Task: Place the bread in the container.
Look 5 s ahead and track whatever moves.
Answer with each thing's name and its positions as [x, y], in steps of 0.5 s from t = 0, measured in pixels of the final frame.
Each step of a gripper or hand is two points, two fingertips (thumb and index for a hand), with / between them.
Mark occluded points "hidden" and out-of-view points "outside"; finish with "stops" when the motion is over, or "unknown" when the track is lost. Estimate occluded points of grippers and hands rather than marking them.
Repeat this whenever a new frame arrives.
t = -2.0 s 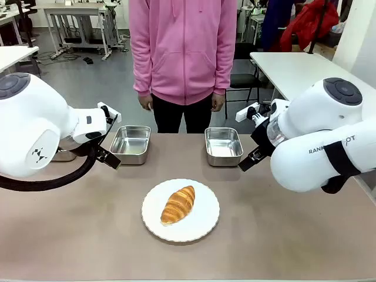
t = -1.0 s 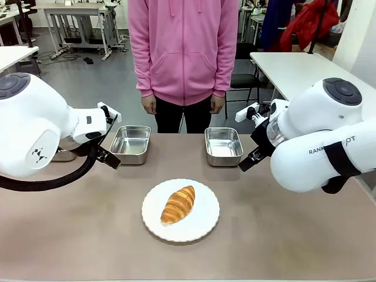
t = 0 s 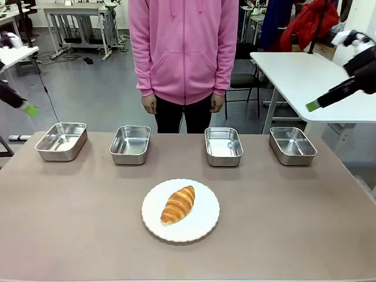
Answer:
robot's left gripper: [35, 115]/[26, 104] [5, 112]/[4, 101] [2, 111]/[2, 100] outside outside outside [1, 70]/[2, 68] stops
robot's right gripper: [325, 99]/[310, 107] [332, 97]/[320, 103] [335, 96]/[322, 102] [342, 78]/[332, 82] [343, 76]/[336, 78] [343, 78]/[335, 79] stops

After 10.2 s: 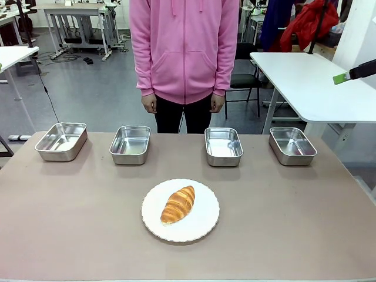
hand on the left: [156, 112]/[153, 113] [156, 113]/[153, 114] [156, 113]/[153, 114] [156, 112]/[153, 113] [156, 112]/[153, 113] [157, 112]/[154, 113] [157, 112]/[154, 113] [156, 112]/[154, 113] [159, 111]/[157, 113] [167, 111]/[165, 112] [172, 111]/[170, 113]
hand on the right: [211, 111]/[213, 113] [211, 111]/[213, 113] [211, 111]/[213, 113] [211, 110]/[213, 112] [211, 110]/[213, 112] [211, 111]/[214, 112] [212, 111]/[214, 112] [214, 114]/[218, 117] [215, 119]/[222, 125] [214, 123]/[220, 127] [214, 124]/[220, 127]

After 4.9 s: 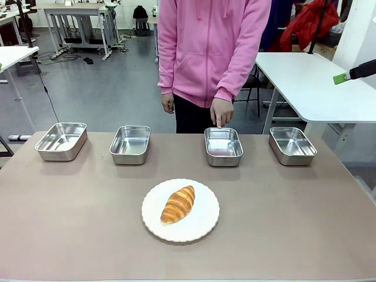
hand on the left: [173, 111]/[172, 113] [164, 111]/[162, 113] [151, 113]/[149, 115] stops
robot's right gripper: [341, 79]/[334, 80] [341, 79]/[334, 80] [329, 67]/[320, 66] [279, 76]/[257, 70] [243, 123]/[214, 116] [239, 128]/[211, 120] [227, 148]/[198, 139] [207, 173]/[179, 161] [192, 188]/[165, 175] [190, 201]/[163, 189] [192, 208]/[165, 196]

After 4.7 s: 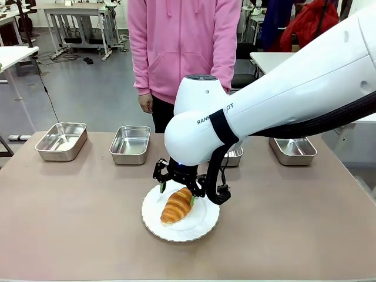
croissant: [178, 205] [178, 205] [178, 206] [177, 206] [177, 205] [181, 192] [202, 160] [222, 135] [226, 132] [225, 133] [224, 137]
robot's right gripper: [190, 205]/[163, 193] [194, 210]/[168, 198] [193, 214]/[168, 203] [190, 214]/[169, 205] [185, 212]/[172, 207] [186, 202]/[174, 198] [209, 160]/[196, 157] [227, 138]/[215, 137] [228, 135]/[218, 134] [227, 135]/[217, 134] [225, 139]/[215, 139]

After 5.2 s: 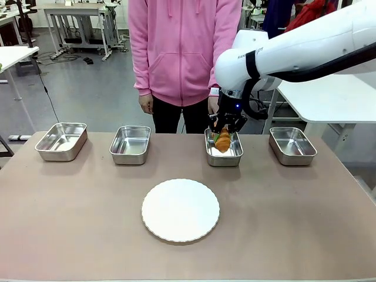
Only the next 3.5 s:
croissant: [223, 140] [224, 142] [222, 148] stops
hand on the right: [212, 121]/[220, 128] [212, 120]/[220, 128] [212, 120]/[220, 127] [212, 120]/[220, 127] [211, 118]/[219, 126] [209, 113]/[216, 121] [211, 111]/[215, 115] [211, 110]/[214, 112]
robot's right gripper: [226, 142]/[216, 141] [232, 142]/[213, 142] [234, 138]/[212, 138] [235, 137]/[212, 137] [235, 137]/[212, 137] [235, 136]/[212, 136] [249, 137]/[224, 138] [260, 158]/[234, 161]

